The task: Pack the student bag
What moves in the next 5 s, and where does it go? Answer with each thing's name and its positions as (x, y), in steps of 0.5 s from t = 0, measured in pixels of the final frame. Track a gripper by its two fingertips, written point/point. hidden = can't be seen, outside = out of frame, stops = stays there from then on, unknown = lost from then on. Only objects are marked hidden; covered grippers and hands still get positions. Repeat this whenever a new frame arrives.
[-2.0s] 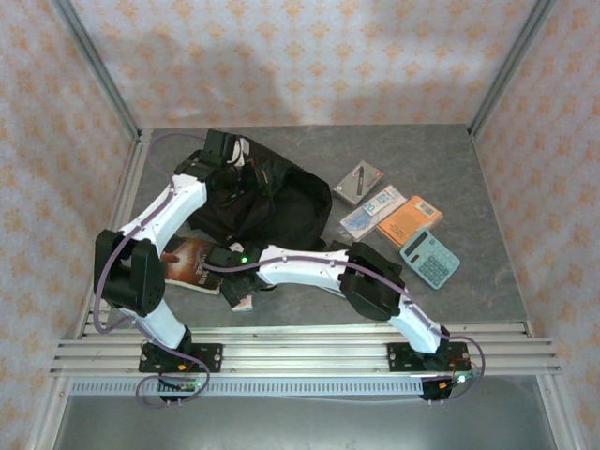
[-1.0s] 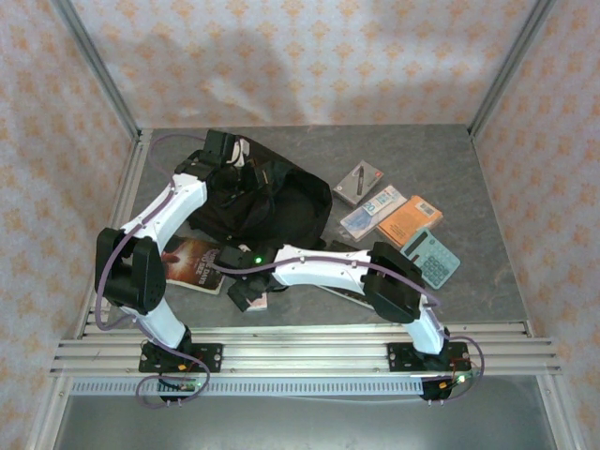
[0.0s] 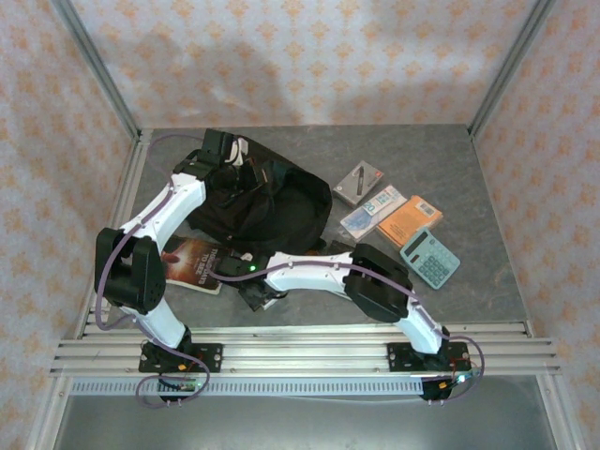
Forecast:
black backpack: (260, 195) (259, 194) (259, 194) (267, 195) (276, 206) stops
robot's left gripper: (263, 180)/(263, 180) (267, 172)/(267, 172) (269, 157)/(269, 157) (277, 148)/(277, 148) (289, 169)/(289, 169) (298, 185)/(303, 184) (289, 185)/(302, 183) (299, 184)/(299, 184) (284, 186)/(284, 186) stops
robot's right gripper: (258, 298)/(272, 286) (275, 242)/(288, 235) (300, 194)/(312, 193) (270, 184)/(299, 188) (311, 192)/(326, 193) (305, 206)/(311, 208) (294, 201)/(299, 204) (296, 199)/(303, 202) (358, 193)/(381, 201) (403, 221)/(426, 229) (408, 229)/(423, 237)

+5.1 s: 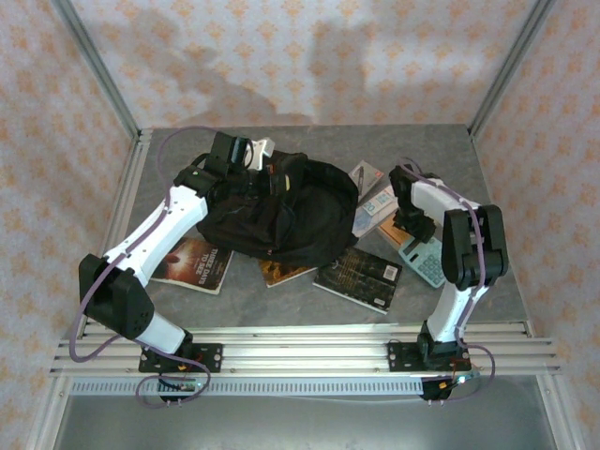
black backpack: (277, 209) (277, 209) (277, 209) (277, 209) (277, 209) (277, 209) (277, 209) (277, 209) (277, 208) (274, 202) (271, 199)
light blue calculator: (428, 257) (432, 259) (433, 265) (436, 268) (436, 269) (425, 256) (415, 242) (397, 225) (369, 189) (336, 182) (301, 185)
robot's left gripper: (287, 184)/(287, 184) (287, 184)/(287, 184) (286, 184)/(286, 184) (286, 183)/(286, 183) (286, 184)/(286, 184) (285, 183)/(285, 183) (284, 182)/(284, 182) (284, 182)/(285, 182) (285, 176)/(285, 176) (284, 168)/(284, 168) (276, 156)/(276, 156)
robot's right gripper: (409, 231)/(423, 238) (417, 235)/(424, 240) (417, 241)/(427, 247) (417, 248)/(428, 254) (417, 250)/(428, 256) (423, 251)/(428, 254) (421, 231)/(424, 233) (404, 206)/(406, 207) (376, 175)/(377, 176) (338, 157)/(338, 158) (311, 176)/(311, 177)

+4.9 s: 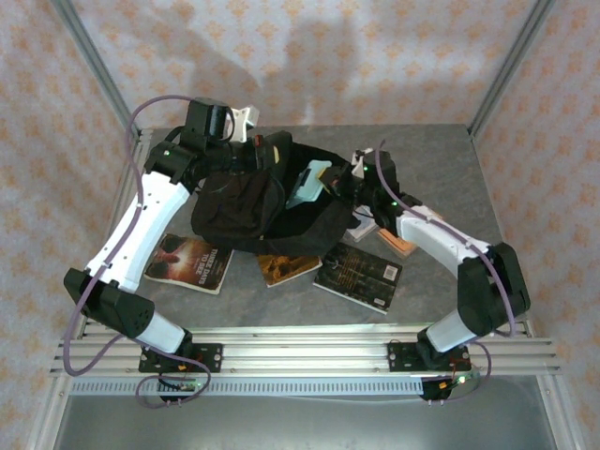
black backpack: (272, 198) (267, 202) (264, 204) (269, 211) (265, 210) (251, 210) stops
light blue calculator: (307, 184) (277, 189) hidden hidden hidden hidden hidden hidden hidden hidden hidden
robot's left gripper: (276, 156)/(276, 156) (278, 157)/(278, 157) (274, 157)/(274, 157) (270, 179)/(270, 179) (251, 171)/(251, 171) (244, 169)/(244, 169) (247, 171)/(248, 171) (248, 171)/(248, 171) (249, 171)/(249, 171) (249, 170)/(249, 170) (254, 170)/(254, 170)
robot's right gripper: (318, 177)/(319, 178) (281, 185)/(282, 186) (277, 188)/(298, 200) (346, 193)/(370, 201) (366, 186)/(394, 201) (355, 176)/(376, 196) (350, 173)/(371, 193) (346, 162)/(368, 182) (346, 171)/(369, 188) (349, 181)/(368, 194) (356, 172)/(374, 184)

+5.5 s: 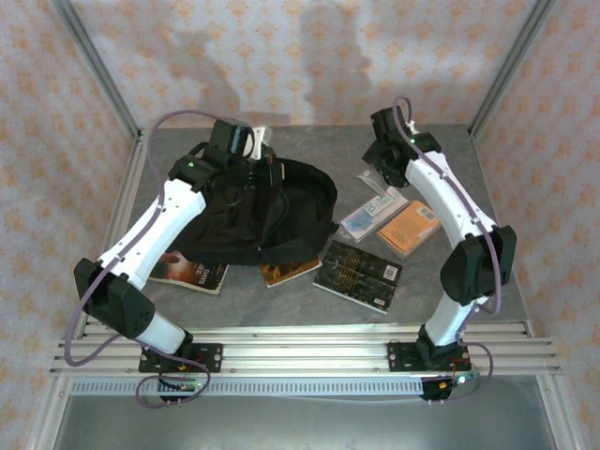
black backpack: (256, 210) (275, 211) (283, 214) (279, 214) (273, 213) (270, 212) (269, 205) (266, 187) (263, 170) (264, 164) (268, 166)
gray pen box: (379, 179) (350, 198) (332, 214) (309, 219) (290, 217) (286, 213) (284, 212) hidden hidden hidden hidden
robot's left gripper: (282, 172)/(282, 172) (301, 170)/(301, 170) (292, 172)/(292, 172) (293, 171)/(293, 171) (269, 162)/(269, 162) (267, 172)/(267, 172) (249, 160)/(249, 160) (216, 90)/(216, 90) (258, 104)/(258, 104) (288, 124)/(288, 124) (292, 145)/(292, 145)
robot's right gripper: (375, 158)/(396, 173) (339, 179)/(361, 188) (326, 209)/(350, 215) (288, 206)/(315, 221) (290, 194)/(320, 207) (339, 193)/(372, 202) (388, 214)/(412, 229) (369, 209)/(392, 223) (328, 221)/(350, 228) (307, 226)/(328, 231) (299, 232)/(301, 233)

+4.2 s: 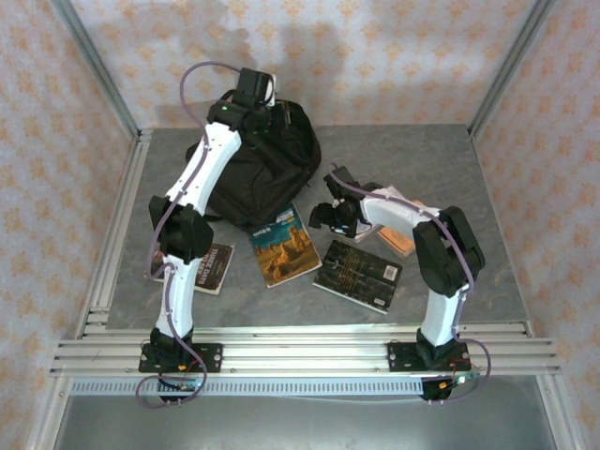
teal and orange geography book: (284, 246) (283, 246) (278, 248) (276, 252) (280, 257) (280, 257) (280, 256) (294, 248) (305, 242) stops
robot's left gripper: (282, 118)/(283, 118) (291, 136)/(291, 136) (285, 149)/(296, 147) (241, 195)/(258, 189) (244, 264)/(254, 261) (257, 264)/(259, 263) (258, 264)/(259, 263) (245, 249)/(263, 244) (255, 245)/(279, 242) (277, 243)/(285, 243) (280, 240)/(293, 241)
robot's right gripper: (316, 225)/(338, 231) (299, 227)/(318, 232) (296, 234)/(296, 234) (301, 240)/(301, 240) (308, 247)/(308, 247) (297, 245)/(309, 251) (296, 251)/(303, 255) (307, 248)/(308, 248) (325, 237)/(326, 238) stops

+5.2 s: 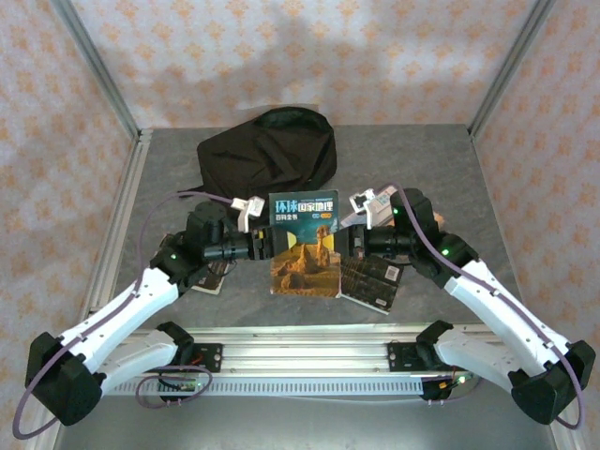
teal and orange geography book: (305, 244) (306, 240) (298, 227) (273, 195) (262, 176) (263, 174) (265, 174) (305, 187) (344, 200) (373, 211) (387, 219)
robot's left gripper: (283, 241)/(295, 240) (291, 236)/(292, 236) (285, 224)/(286, 223) (254, 193)/(255, 192) (250, 182)/(251, 181) (251, 180)/(252, 179) (250, 183)/(251, 181) (252, 184)/(253, 182) (254, 185)/(262, 178) (275, 157)/(285, 150) (280, 164)/(290, 157)
robot's right gripper: (326, 242)/(327, 241) (331, 237)/(332, 237) (334, 215)/(354, 224) (330, 193)/(337, 214) (301, 194)/(304, 218) (286, 178)/(284, 190) (298, 171)/(297, 177) (298, 177)/(298, 180) (343, 189)/(344, 190) (387, 212)/(389, 214) (404, 217)/(407, 219)

